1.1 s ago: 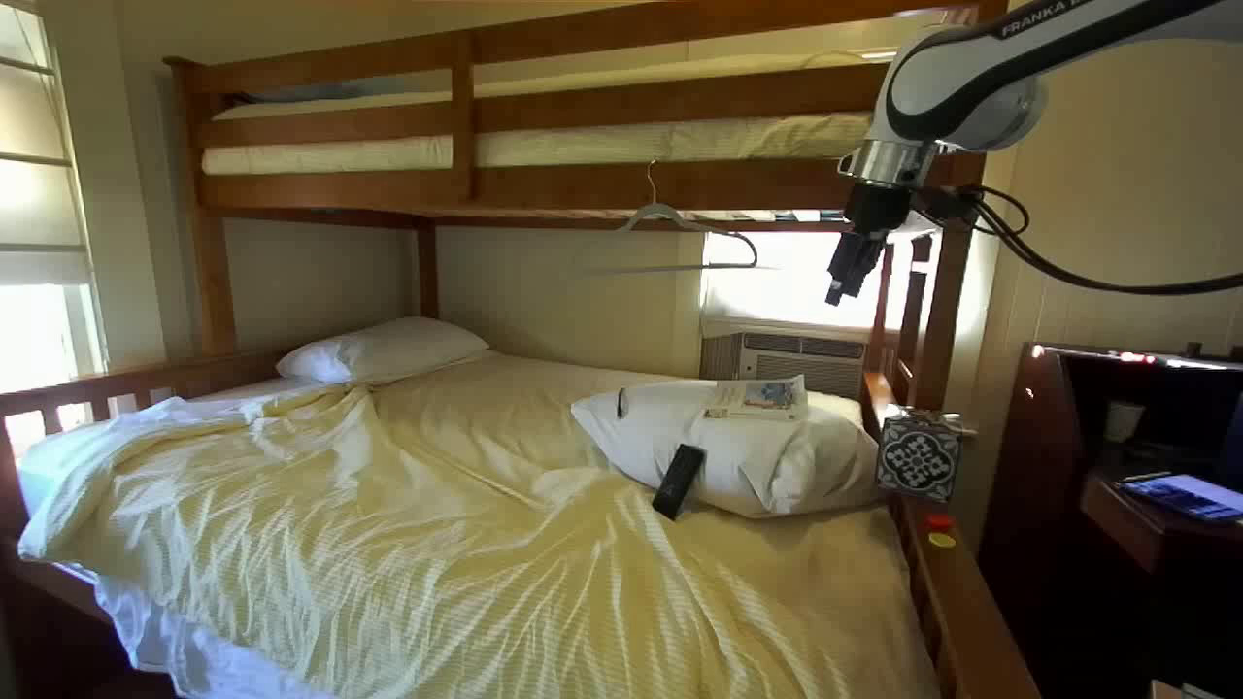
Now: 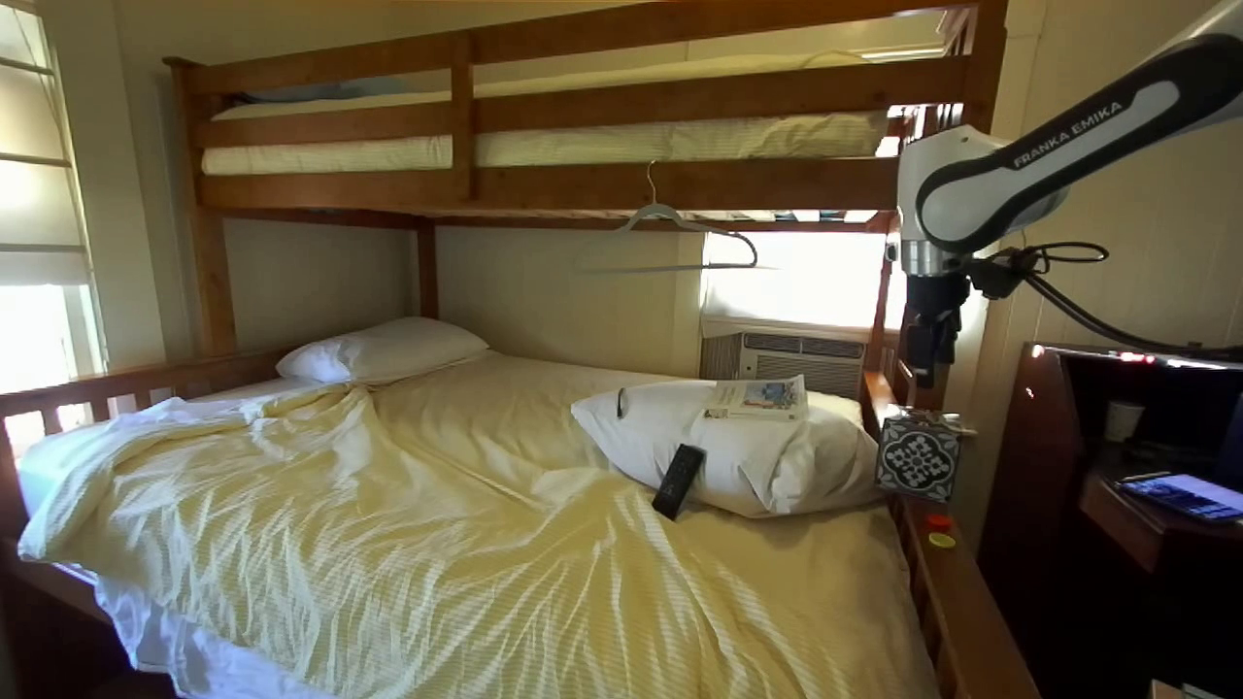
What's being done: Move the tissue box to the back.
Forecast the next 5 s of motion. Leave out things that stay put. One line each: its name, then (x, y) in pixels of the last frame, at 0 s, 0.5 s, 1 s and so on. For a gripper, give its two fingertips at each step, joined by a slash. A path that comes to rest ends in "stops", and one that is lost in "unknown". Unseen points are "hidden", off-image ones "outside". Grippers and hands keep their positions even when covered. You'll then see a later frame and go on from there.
patterned tissue box: (919, 456) (919, 456) (919, 456) (919, 456) (919, 456) (919, 456) (917, 458) (892, 428) (858, 386) (828, 362) (801, 348)
gripper: (946, 362)/(926, 386) (952, 377)/(930, 405) (933, 400)/(910, 426) (922, 416)/(901, 439) (922, 415)/(901, 437) (922, 420)/(902, 444) (915, 445)/(901, 461) (908, 448)/(904, 452) (869, 398)/(868, 399) (824, 365)/(823, 366) (798, 343)/(797, 345)

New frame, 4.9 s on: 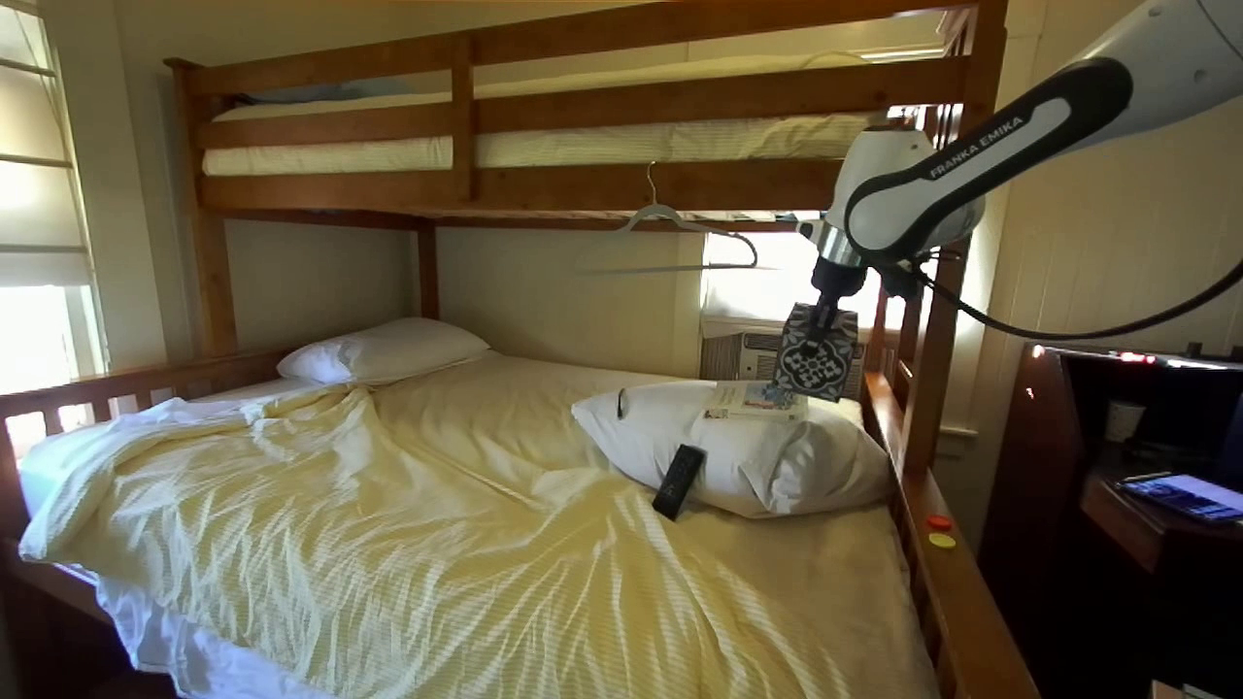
patterned tissue box: (816, 353) (705, 313) (652, 329) (603, 354) (581, 444) (606, 489) (609, 475) (586, 461) (572, 475) (556, 483) (552, 485)
gripper: (810, 353)/(809, 355) (705, 316)/(705, 318) (643, 308)/(644, 310) (605, 354)/(606, 356) (580, 447)/(581, 448) (619, 487)/(620, 488) (610, 471)/(611, 472) (591, 458)/(591, 459) (572, 481)/(573, 483) (553, 468)/(556, 482) (562, 439)/(566, 466)

